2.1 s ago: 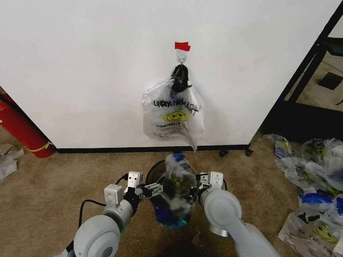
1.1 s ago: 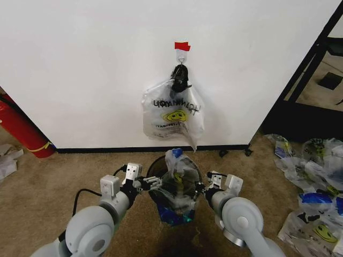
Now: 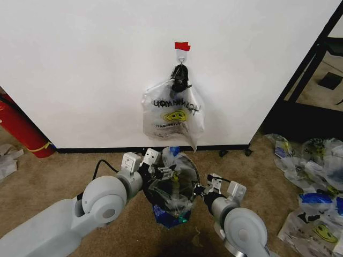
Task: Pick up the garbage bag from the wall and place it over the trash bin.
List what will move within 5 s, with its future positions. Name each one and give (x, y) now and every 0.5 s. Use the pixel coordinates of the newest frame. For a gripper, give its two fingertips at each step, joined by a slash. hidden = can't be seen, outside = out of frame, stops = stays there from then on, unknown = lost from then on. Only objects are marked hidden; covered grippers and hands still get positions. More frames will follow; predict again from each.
clear garbage bag with blue handles: (174, 187) (174, 186) (172, 186) (168, 186) (166, 184) (169, 181) (177, 175) (187, 168) (190, 164) (186, 166) (185, 167)
black mesh trash bin: (171, 182) (171, 184) (168, 189) (165, 190) (166, 185) (169, 181) (177, 175) (187, 168) (189, 165) (186, 167) (185, 167)
robot's left gripper: (158, 157)/(175, 164) (162, 157)/(167, 160) (155, 154)/(155, 154) (140, 159)/(141, 159) (137, 167)/(137, 167) (137, 159)/(144, 161) (128, 154)/(146, 159) (146, 157)/(163, 154) (156, 176)/(172, 175) (159, 184)/(175, 184) (162, 183)/(171, 183)
robot's right gripper: (193, 182)/(193, 182) (193, 182)/(193, 182) (192, 186)/(192, 186) (187, 188)/(187, 188) (189, 180)/(189, 180) (193, 178)/(193, 178) (197, 176)/(196, 176) (210, 170)/(210, 170) (212, 169)/(212, 168) (209, 170)/(208, 170) (208, 171)/(207, 171)

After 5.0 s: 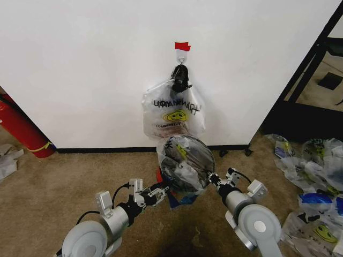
robot's left gripper: (162, 183)/(171, 183) (165, 182)/(165, 182) (160, 184)/(160, 184) (156, 183)/(156, 183) (152, 179)/(155, 179) (141, 174)/(154, 174) (135, 158)/(154, 159) (159, 165)/(170, 169) (179, 169)/(179, 169) (180, 167)/(180, 167) (179, 171)/(179, 171)
robot's right gripper: (208, 171)/(207, 171) (208, 172)/(208, 172) (207, 171)/(207, 171) (204, 173)/(204, 173) (204, 174)/(204, 174) (206, 174)/(205, 174) (206, 176)/(206, 176) (202, 174)/(201, 174) (203, 173)/(203, 173) stops

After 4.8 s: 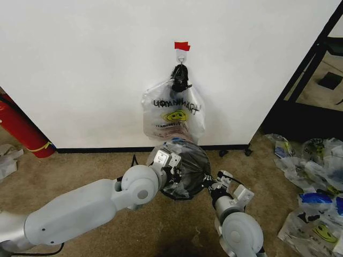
clear garbage bag with blue handles: (180, 169) (178, 170) (176, 171) stops
black mesh trash bin: (181, 170) (179, 171) (178, 173) stops
robot's left gripper: (180, 170)/(181, 170) (181, 174)/(181, 175) (185, 176)/(185, 176) (187, 177)/(187, 177) (180, 172)/(180, 172) (175, 173)/(175, 173) (176, 168)/(176, 168) (177, 166)/(177, 166) (175, 168)/(175, 168) (172, 157)/(172, 157) (173, 160)/(173, 160)

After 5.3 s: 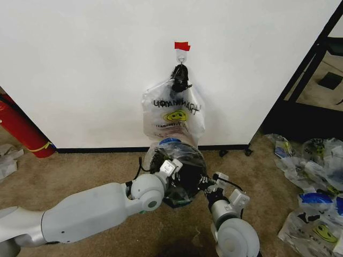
clear garbage bag with blue handles: (175, 171) (173, 171) (172, 171) (172, 171) (172, 172) (171, 175) (170, 177) (169, 179) stops
black mesh trash bin: (177, 173) (175, 173) (174, 173) (174, 173) (174, 174) (171, 177) (171, 179) (171, 180) stops
robot's left gripper: (178, 171)/(178, 171) (184, 179)/(184, 179) (185, 176)/(185, 176) (184, 166)/(184, 166) (184, 167)/(184, 167) (172, 157)/(183, 163) (126, 150)/(146, 149) (110, 163)/(131, 160) (113, 165)/(134, 161) (118, 168)/(139, 165) (123, 166)/(145, 167)
robot's right gripper: (201, 171)/(201, 171) (199, 170)/(199, 170) (198, 171)/(198, 171) (196, 171)/(196, 171) (198, 171)/(198, 171) (192, 175)/(192, 175) (194, 177)/(194, 177) (194, 179)/(192, 178) (198, 182)/(188, 176) (203, 184)/(188, 175) (211, 171)/(194, 165)

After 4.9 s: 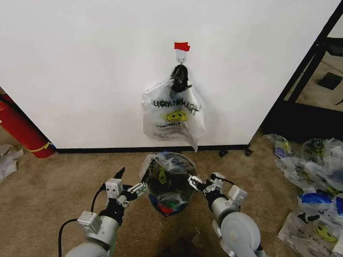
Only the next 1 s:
robot's left gripper: (125, 169)/(148, 170) (116, 164)/(139, 163) (111, 164)/(136, 163)
robot's right gripper: (206, 179)/(189, 171) (250, 164)/(225, 162) (272, 172)/(239, 171)

